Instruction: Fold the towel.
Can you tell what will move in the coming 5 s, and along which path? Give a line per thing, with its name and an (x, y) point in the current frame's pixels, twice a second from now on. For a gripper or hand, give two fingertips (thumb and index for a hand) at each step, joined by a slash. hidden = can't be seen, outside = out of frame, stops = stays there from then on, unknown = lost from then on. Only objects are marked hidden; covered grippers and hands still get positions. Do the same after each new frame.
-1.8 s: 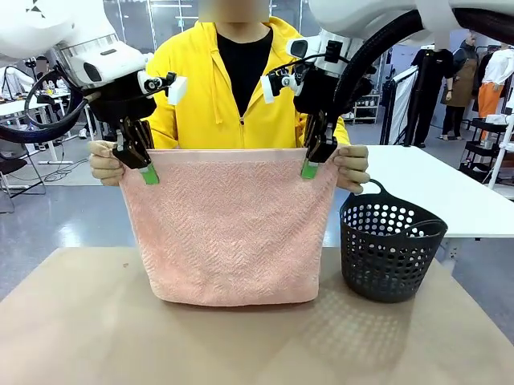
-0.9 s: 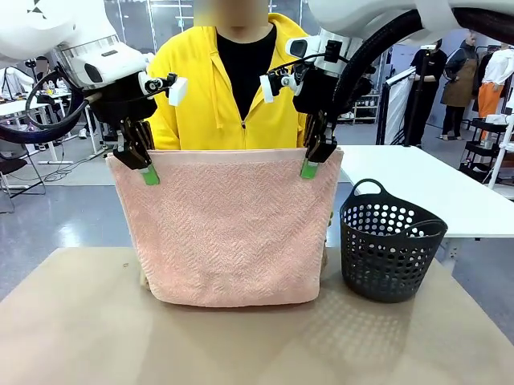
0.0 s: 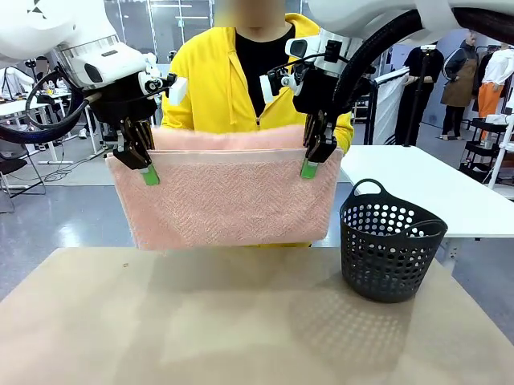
pink towel: (227, 190) (226, 176) (226, 191) (228, 197) (229, 201) (229, 201) (229, 201) (231, 200) (232, 199) (234, 198) (233, 191)
hand on the left: outside outside (128, 140)/(123, 150) (121, 145)/(125, 158) (116, 148)/(128, 162) (116, 148)/(127, 161) (116, 146)/(126, 160) (118, 146)/(128, 159) (120, 147)/(131, 158) (122, 144)/(133, 155) (96, 134)/(135, 155)
hand on the right: outside (334, 134)/(337, 144) (334, 137)/(339, 149) (335, 144)/(334, 155) (334, 147)/(328, 157) (334, 147)/(328, 157) (335, 147)/(328, 158) (336, 146)/(330, 158) (338, 146)/(332, 158) (336, 144)/(333, 156) (348, 144)/(335, 155)
robot's left gripper: (156, 183)/(156, 182) (156, 183)/(156, 182) (156, 183)/(156, 182) (156, 183)/(156, 182) (156, 183)/(156, 182) (156, 183)/(156, 182) (156, 183)/(156, 182) (154, 185)/(157, 179) (147, 186)/(159, 163) (142, 161)/(149, 139) (82, 112)/(71, 98)
robot's right gripper: (306, 176)/(306, 177) (306, 176)/(306, 177) (306, 176)/(306, 177) (306, 176)/(306, 177) (306, 176)/(306, 177) (306, 176)/(306, 177) (306, 176)/(306, 177) (305, 174)/(307, 179) (306, 161)/(311, 180) (316, 138)/(318, 157) (379, 90)/(361, 104)

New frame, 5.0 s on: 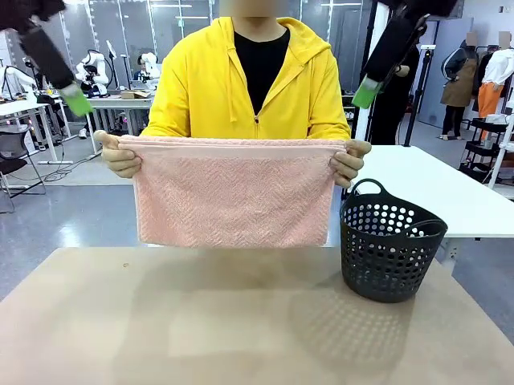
pink towel: (233, 191) (229, 187) (220, 189) (219, 263) (222, 277) (241, 273) (260, 270) (258, 270) (250, 283) (237, 310) (234, 323)
hand on the left: (96, 134)/(135, 155) (100, 133)/(128, 152) (98, 145)/(133, 162) (142, 251)/(133, 268) (174, 271)/(148, 279) (216, 254)/(208, 257) (275, 268)/(288, 265) (274, 253)/(281, 264) (228, 237)/(227, 245) (191, 235)/(188, 239) (176, 240)/(173, 245)
hand on the right: (348, 144)/(335, 155) (338, 138)/(328, 148) (312, 152)/(309, 166) (289, 242)/(301, 264) (276, 262)/(294, 273) (278, 265)/(292, 268) (284, 258)/(291, 265) (276, 245)/(289, 262) (268, 261)/(285, 277) (261, 291)/(279, 304) (269, 291)/(285, 309)
robot's left gripper: (82, 112)/(71, 98) (66, 106)/(31, 96) (75, 111)/(38, 101) stops
robot's right gripper: (379, 90)/(361, 104) (406, 95)/(368, 107) (404, 100)/(365, 112) stops

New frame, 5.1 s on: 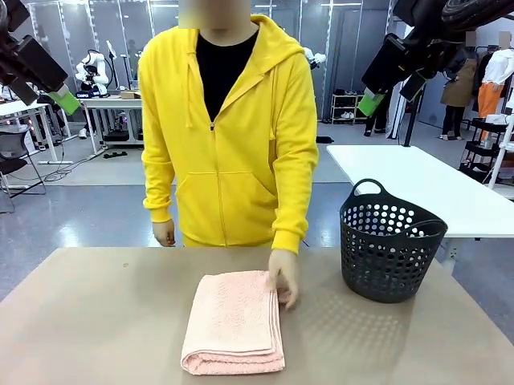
black perforated basket: (389, 245) (389, 245) (389, 245) (368, 201) (361, 171) (374, 161) (388, 153) (399, 154) stops
hand on the left: (172, 241)/(169, 246) (172, 249)/(165, 256) (169, 250)/(161, 257) (210, 251)/(202, 257) (250, 248)/(244, 253) (287, 240)/(290, 243) (318, 233)/(327, 234) (319, 230)/(329, 232) (320, 233)/(330, 234) (314, 234)/(324, 236) (313, 240)/(322, 243)
hand on the right: (272, 288)/(288, 307) (307, 236)/(313, 241) (352, 197)/(342, 217) (345, 162)/(341, 176) (345, 141)/(345, 151) (354, 137)/(355, 150) (363, 134)/(365, 149) (373, 136)/(374, 150) outside (329, 190)/(333, 200) outside
robot's left gripper: (73, 110)/(36, 100) (76, 117)/(40, 107) (73, 143)/(36, 133) (90, 186)/(54, 181) (132, 229)/(98, 227) (172, 265)/(139, 267) (199, 284)/(168, 290) (216, 299)/(187, 309) (219, 306)/(189, 317) (213, 314)/(207, 316) (215, 312)/(208, 315)

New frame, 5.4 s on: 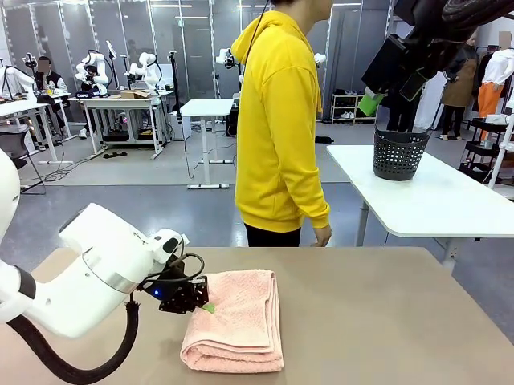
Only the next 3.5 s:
pink towel: (234, 322) (185, 321) (138, 320) (100, 322) (62, 324) (39, 325) stops
hand on the left: (312, 245)/(321, 249) (311, 228)/(319, 230) (311, 215)/(318, 216) (315, 219)/(323, 219) (320, 222)/(327, 223) stops
robot's left gripper: (213, 312)/(209, 313) (184, 299)/(180, 301) (115, 296)/(112, 298) (39, 309)/(35, 311) (11, 302)/outside (6, 306)/outside outside outside

